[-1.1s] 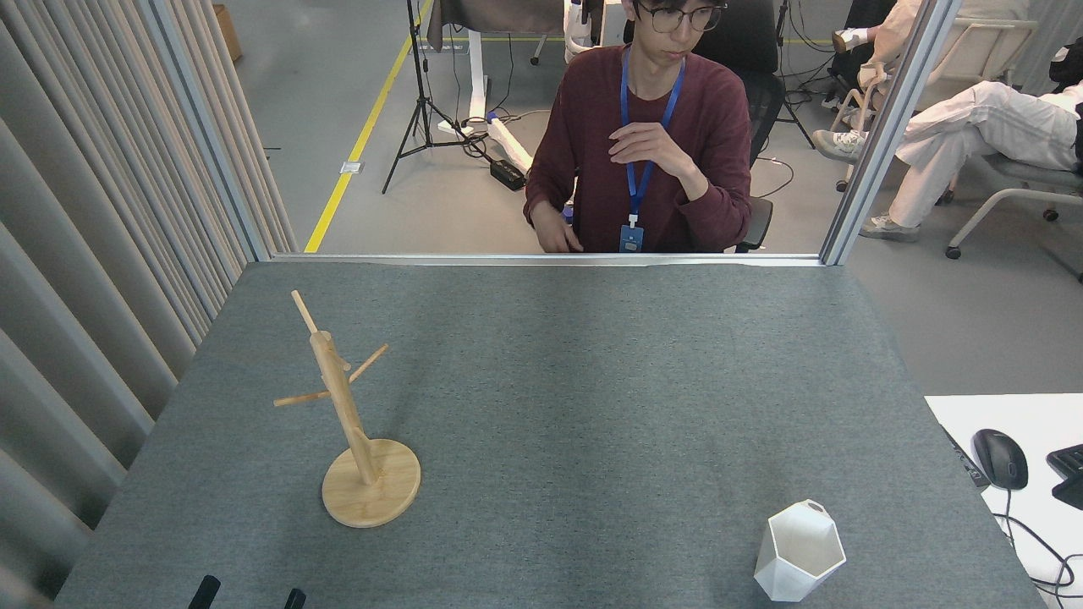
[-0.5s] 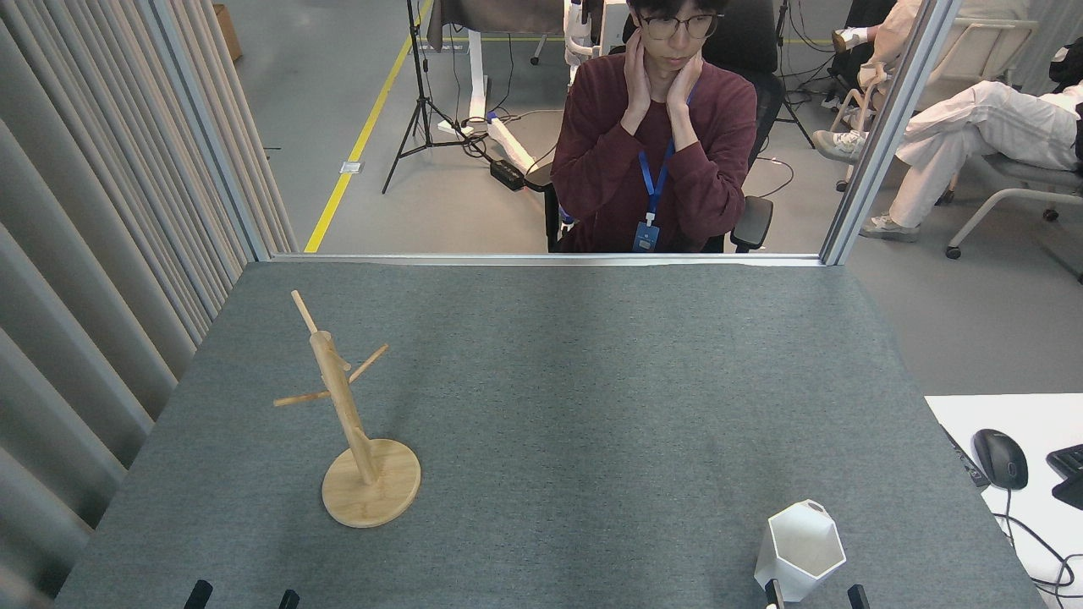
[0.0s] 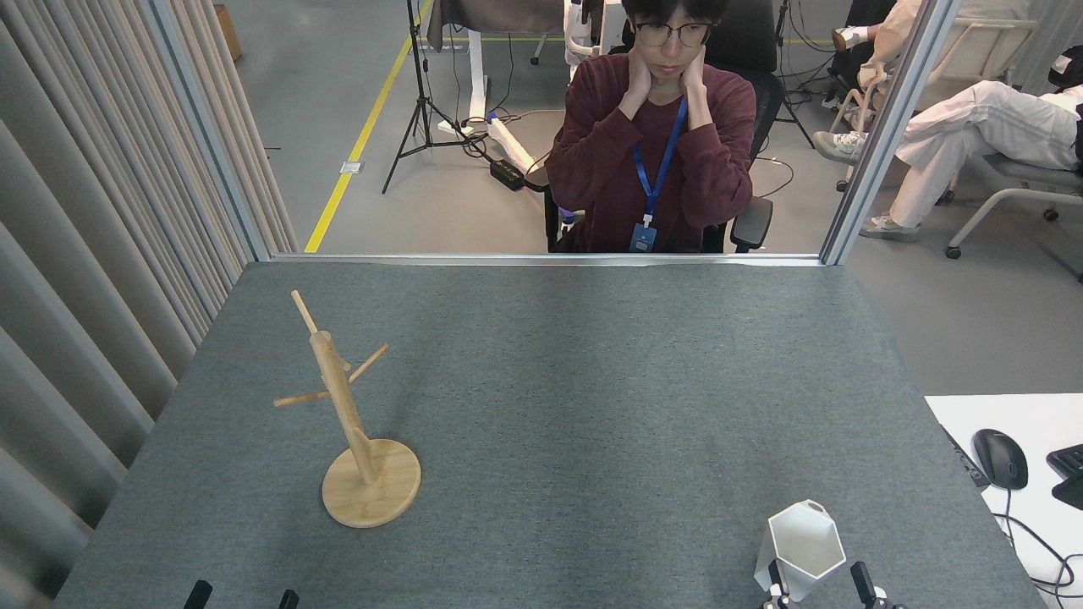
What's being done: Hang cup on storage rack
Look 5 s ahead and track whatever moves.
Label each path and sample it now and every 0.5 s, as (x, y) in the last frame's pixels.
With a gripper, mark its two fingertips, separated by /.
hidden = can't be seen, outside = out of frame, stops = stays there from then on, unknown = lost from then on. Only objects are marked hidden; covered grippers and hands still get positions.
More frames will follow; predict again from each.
white hexagonal cup: (799, 552) (799, 552) (800, 538) (745, 504) (608, 484) (512, 490) (487, 516) (465, 543) (462, 551) (460, 548) (428, 542)
robot's left gripper: (210, 579)/(290, 586) (208, 580)/(288, 587) (203, 581)/(284, 587) (305, 558)/(380, 580) (426, 539)/(494, 580) (451, 535)/(519, 578) (451, 533)/(519, 577) (448, 531)/(517, 574) (468, 528)/(504, 549) (466, 525)/(502, 548) (453, 522)/(491, 543)
robot's right gripper: (850, 561)/(774, 561) (845, 548)/(770, 549) (817, 534)/(776, 534) (773, 488)/(730, 492) (617, 455)/(573, 468) (518, 474)/(472, 497) (502, 502)/(454, 527) (476, 530)/(428, 560) (482, 535)/(422, 573) (498, 523)/(414, 576) (717, 492)/(641, 487)

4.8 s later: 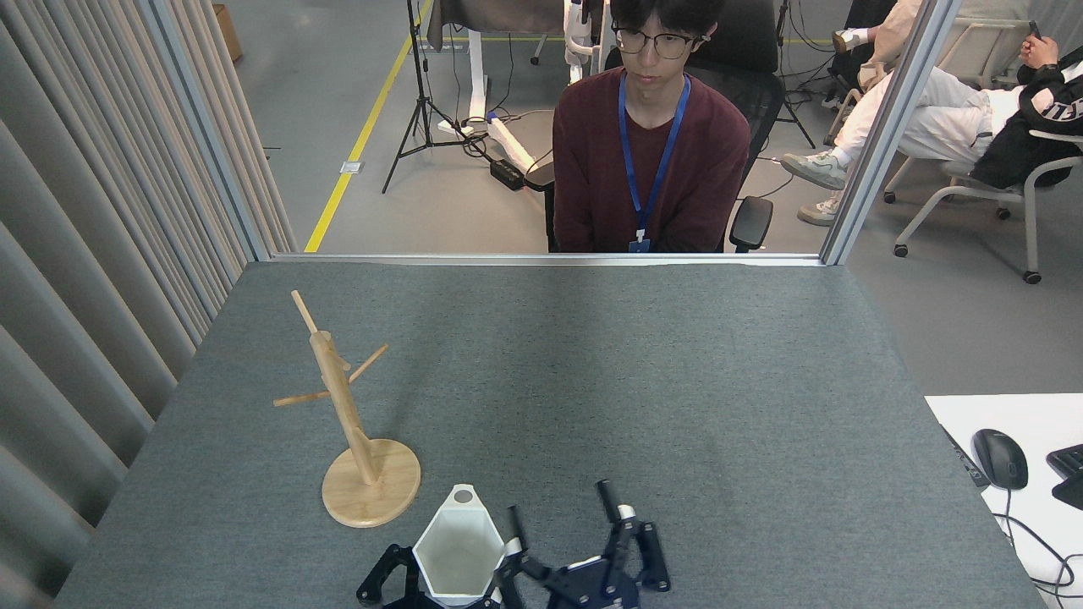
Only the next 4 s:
white hexagonal cup: (459, 546) (371, 533) (281, 512) (255, 474) (272, 453) (296, 437) (316, 435) stops
robot's left gripper: (463, 524)/(499, 545) (396, 515)/(436, 529) (223, 505)/(271, 508) (240, 438)/(285, 445) (250, 432)/(294, 440) (274, 418)/(317, 426) (288, 417)/(342, 430) (281, 420)/(356, 438) (267, 471)/(343, 487)
robot's right gripper: (599, 479)/(514, 504) (787, 570)/(711, 567) (798, 566)/(722, 563) stops

